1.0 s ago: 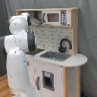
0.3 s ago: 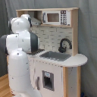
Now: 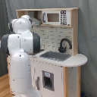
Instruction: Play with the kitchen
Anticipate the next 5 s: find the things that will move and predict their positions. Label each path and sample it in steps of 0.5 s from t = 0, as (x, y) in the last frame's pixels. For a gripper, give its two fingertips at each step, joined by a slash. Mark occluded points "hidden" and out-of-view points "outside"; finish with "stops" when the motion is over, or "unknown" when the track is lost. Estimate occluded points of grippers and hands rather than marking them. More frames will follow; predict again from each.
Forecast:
small silver metal pot: hidden hidden hidden hidden hidden hidden (52, 52) (54, 53) (54, 55) (55, 56) (54, 56)
robot gripper: (25, 47)/(32, 46) (26, 48)/(32, 48) (29, 48)/(30, 48) (32, 48)/(33, 48) (38, 49)/(39, 49) (44, 51)/(45, 51) (50, 53)/(51, 52) (51, 54)/(52, 54) (52, 56)/(52, 55) (51, 57)/(54, 56) (50, 58)/(56, 55)

